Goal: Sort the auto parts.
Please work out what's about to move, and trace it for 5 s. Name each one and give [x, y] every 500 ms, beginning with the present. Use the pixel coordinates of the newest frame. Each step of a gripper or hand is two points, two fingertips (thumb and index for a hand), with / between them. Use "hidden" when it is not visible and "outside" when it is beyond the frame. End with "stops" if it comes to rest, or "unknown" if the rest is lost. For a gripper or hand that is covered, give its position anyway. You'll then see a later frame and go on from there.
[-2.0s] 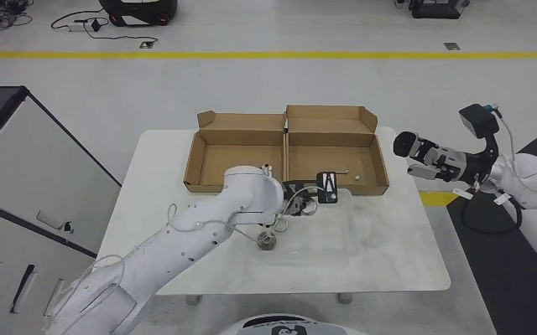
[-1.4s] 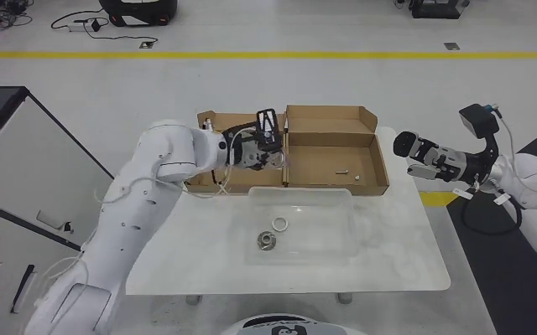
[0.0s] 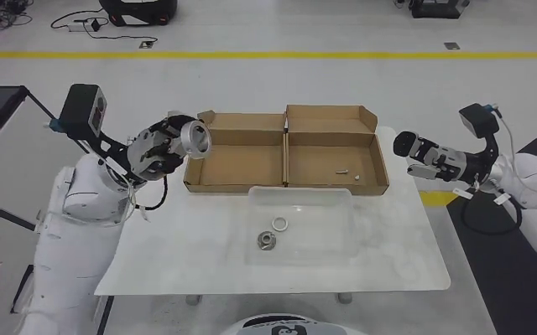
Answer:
silver metal ring: [196, 139] [167, 151] [149, 161] [132, 173] [104, 180] [115, 182] [153, 178] [116, 168] [101, 164] [147, 150] [210, 128]
robot's left gripper: [203, 124]/[203, 125] [192, 132]/[192, 133] [143, 136]/[142, 137] [183, 162]/[183, 163] [82, 153]/[81, 155] [151, 163]/[151, 165] [166, 160]/[166, 162] [119, 146]/[117, 147] [119, 146]/[118, 147] [160, 140]/[159, 141] [234, 99]/[234, 100]

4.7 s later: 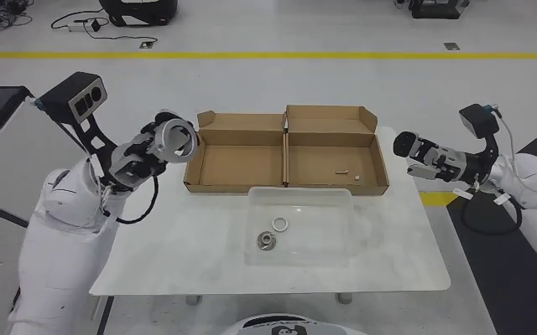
silver metal ring: [177, 141] [232, 120] [286, 99] [282, 125] [274, 144] [265, 153] [261, 159] [260, 163] stops
robot's left gripper: [190, 127]/[189, 128] [265, 89]/[265, 90] [284, 94]/[284, 94] [279, 121]/[279, 122] [269, 140]/[269, 140] [261, 148]/[261, 148] [256, 153]/[256, 153] [255, 159]/[256, 160] [245, 134]/[267, 164] [252, 118]/[270, 155] [264, 121]/[278, 162]

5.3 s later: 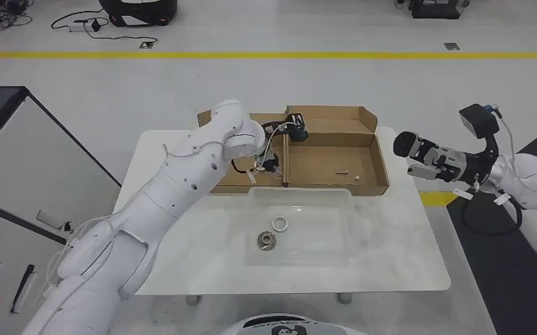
silver metal ring: [279, 224] [279, 224] [279, 224] [279, 224] [279, 224] [279, 224] [280, 225] [282, 224] [285, 222] [289, 220] [295, 207]
robot's left gripper: [266, 133]/[279, 178] [276, 162]/[286, 210] [280, 186]/[281, 234] [280, 198]/[278, 233] [282, 208]/[279, 232] [282, 207]/[279, 229] [280, 208]/[277, 227] [282, 213]/[280, 230] [281, 213]/[279, 230] [282, 221]/[282, 221] [299, 205]/[299, 206]

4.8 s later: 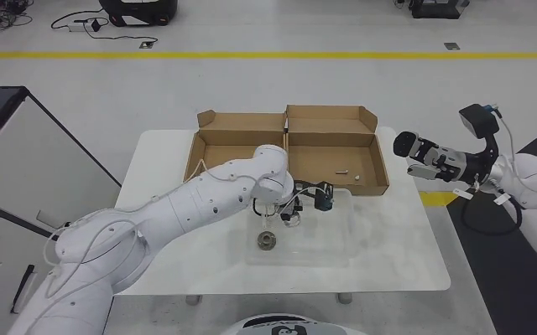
silver metal ring: [291, 219] [301, 189] [301, 161] [270, 144] [220, 136] [171, 128] [154, 130] [158, 138] [163, 147] [149, 143] [116, 135]
robot's left gripper: [292, 213]/[292, 213] [306, 185]/[306, 186] [308, 154]/[308, 154] [286, 142]/[286, 143] [244, 121]/[243, 122] [170, 110]/[169, 111] [202, 129]/[201, 130] [150, 127]/[149, 128] [178, 134]/[177, 135] [166, 131]/[165, 132] [135, 121]/[134, 123]

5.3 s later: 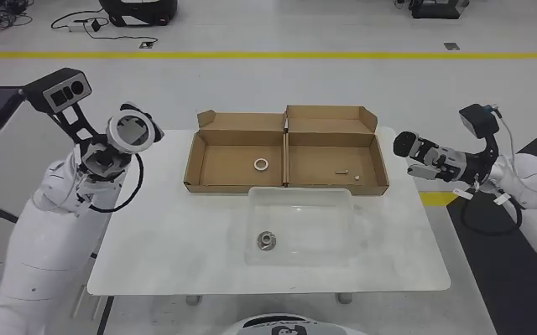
silver metal ring: [131, 131] [194, 128] [253, 103] [264, 106] [257, 114] [248, 120] [244, 138] [244, 156] [240, 161] stops
robot's left gripper: [147, 119]/[146, 120] [204, 124]/[204, 125] [260, 98]/[260, 98] [264, 102]/[264, 102] [253, 114]/[254, 114] [242, 117]/[243, 117] [240, 138]/[240, 138] [239, 156]/[240, 156] [236, 159]/[236, 159] [225, 153]/[245, 165] [221, 130]/[252, 153]

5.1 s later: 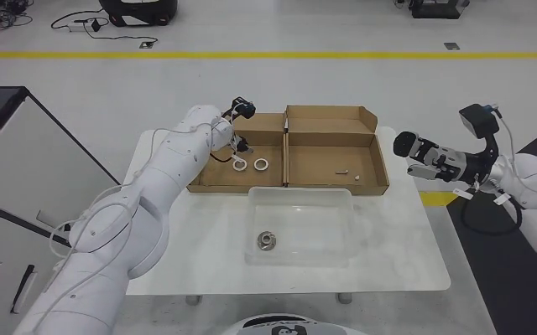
robot's left gripper: [221, 130]/[252, 153] [240, 120]/[267, 149] [258, 124]/[277, 165] [274, 150]/[283, 199] [283, 172]/[283, 222] [285, 176]/[285, 227] [282, 198]/[279, 249] [278, 199]/[277, 248] [274, 209]/[275, 250] [267, 215]/[269, 253] [266, 225]/[267, 249]

